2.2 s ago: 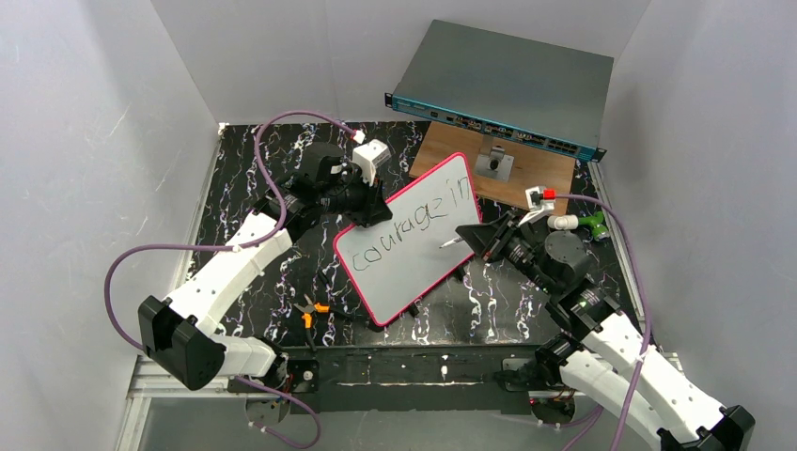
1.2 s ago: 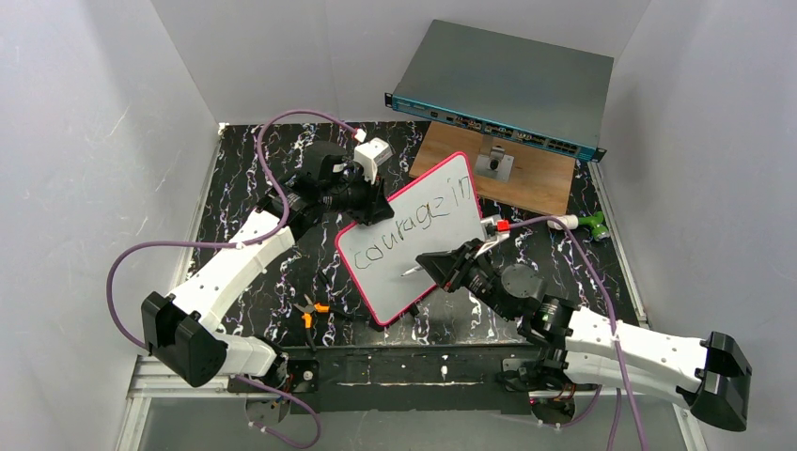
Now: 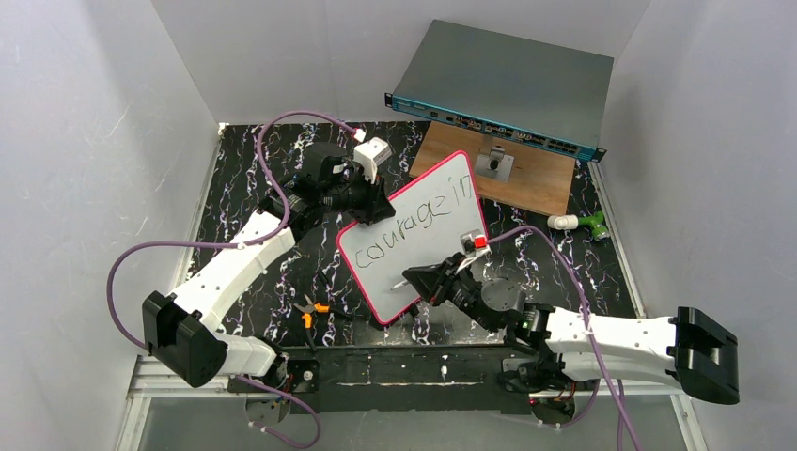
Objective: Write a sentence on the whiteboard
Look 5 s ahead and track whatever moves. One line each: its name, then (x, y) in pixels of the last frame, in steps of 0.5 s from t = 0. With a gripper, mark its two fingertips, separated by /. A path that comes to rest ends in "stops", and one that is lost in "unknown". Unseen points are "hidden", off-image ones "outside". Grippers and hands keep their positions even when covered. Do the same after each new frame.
white marker pen: (410, 279) (396, 286) (390, 286) (391, 283) (395, 280) (397, 277) (398, 271) (392, 275) (392, 277) (402, 271) (409, 270)
robot's right gripper: (405, 271)/(408, 269) (386, 279)/(388, 277) (385, 275)/(387, 273) (385, 274)/(388, 273) (392, 269)/(395, 268) (391, 268)/(394, 267) (391, 257)/(395, 256) (382, 265)/(385, 264) (390, 262)/(393, 261) (392, 255)/(395, 254) (379, 260)/(383, 258)

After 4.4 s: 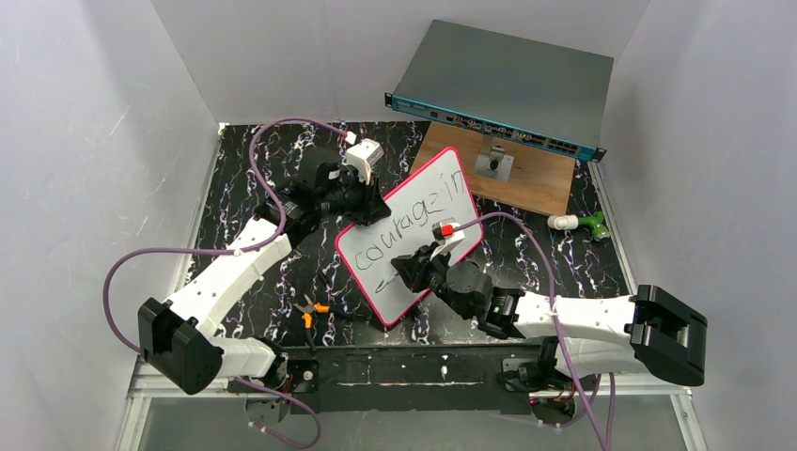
white marker pen: (401, 272) (408, 270) (415, 268) (422, 267) (409, 263) (401, 263) (403, 270) (405, 272) (406, 266) (406, 258) (408, 248)
robot's right gripper: (394, 258)/(398, 257) (385, 254)/(388, 252) (381, 265)/(384, 263) (409, 270)/(412, 269) (411, 244)/(414, 243) (393, 247)/(396, 245) (395, 253)/(399, 251) (398, 261)/(401, 259) (397, 265)/(401, 263) (399, 251)/(402, 249) (397, 237)/(401, 235)

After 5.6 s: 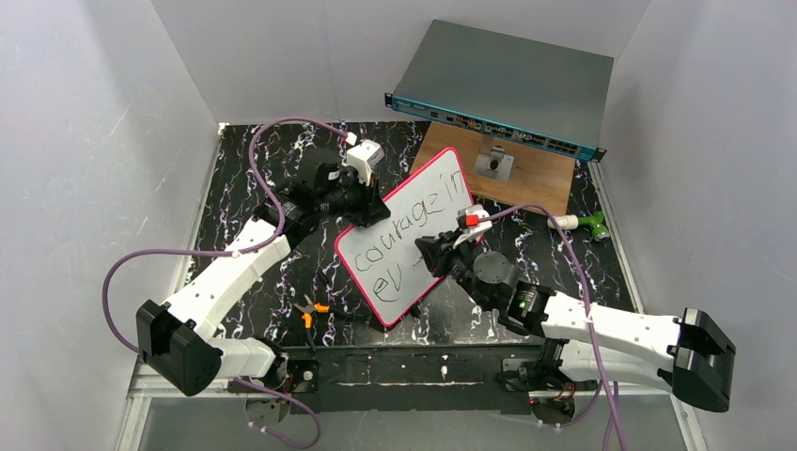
robot's right gripper: (418, 239)/(421, 238) (412, 247)/(415, 246) (410, 247)/(414, 245) (414, 240)/(418, 239) (407, 233)/(411, 231) (428, 249)/(430, 250) (426, 242)/(429, 244) (434, 239)/(436, 241) (433, 235)/(435, 237) (421, 235)/(424, 237) (427, 246)/(430, 247)

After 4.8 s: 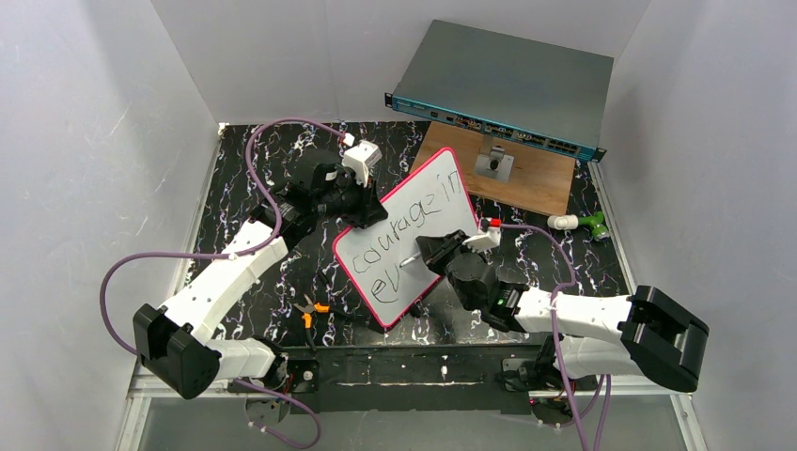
white marker pen: (420, 254) (432, 261) (428, 240) (429, 242) (431, 247) (428, 240) (433, 234) (438, 230) (436, 233) (435, 238) (439, 244)
robot's right gripper: (420, 237)/(423, 239) (433, 245)/(435, 247) (438, 229)/(441, 230) (427, 219)/(430, 221) (433, 232)/(436, 234) (434, 235)/(437, 236) (429, 222)/(432, 223) (434, 216)/(438, 218) (438, 211)/(442, 213) (436, 215)/(440, 216) (436, 221)/(439, 222)

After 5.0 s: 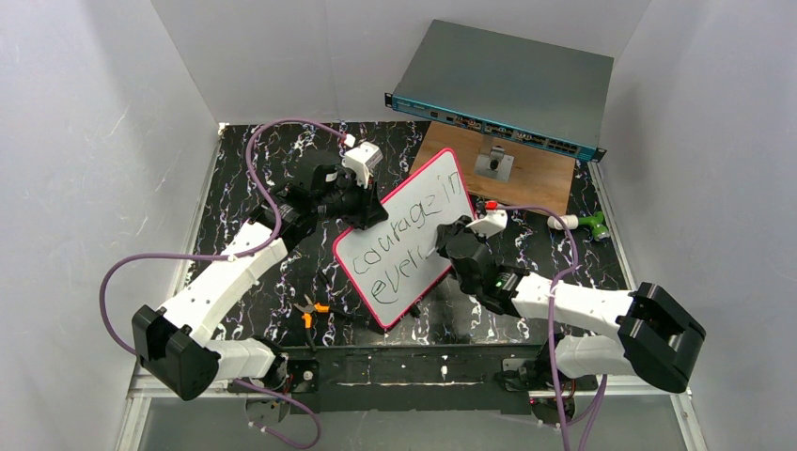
white marker pen: (440, 244) (440, 223) (441, 232) (442, 247) (443, 258) (439, 251) (435, 243) (433, 240) (438, 251) (432, 253) (427, 255)
robot's right gripper: (442, 225)/(446, 227) (442, 201)/(445, 203) (442, 208)/(445, 209) (445, 229)/(449, 230) (452, 239)/(455, 241) (459, 237)/(462, 240) (461, 222)/(463, 226) (459, 217)/(461, 221) (456, 235)/(458, 238) stops

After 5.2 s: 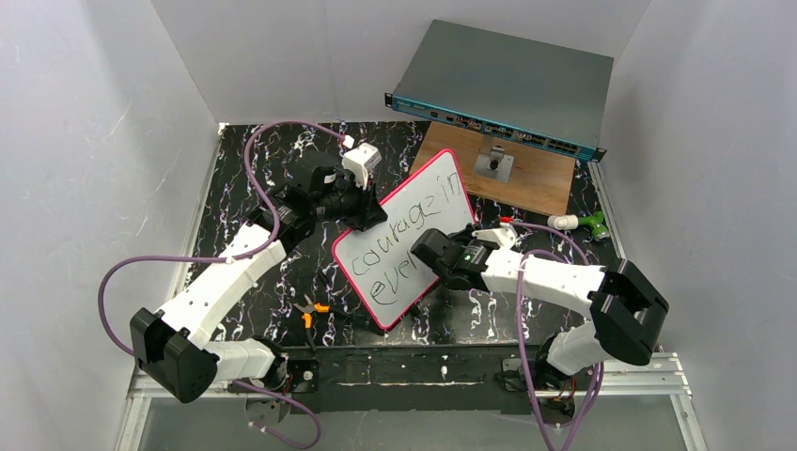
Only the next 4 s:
white marker pen: (425, 255) (427, 247) (433, 239) (454, 241) (473, 243) (467, 237) (458, 228) stops
robot's right gripper: (454, 235)/(456, 238) (461, 231)/(463, 234) (462, 221)/(464, 225) (483, 230)/(485, 233) (491, 222)/(492, 226) (484, 220)/(486, 223) (477, 211)/(478, 215) (474, 209)/(476, 213) (474, 218)/(476, 221)

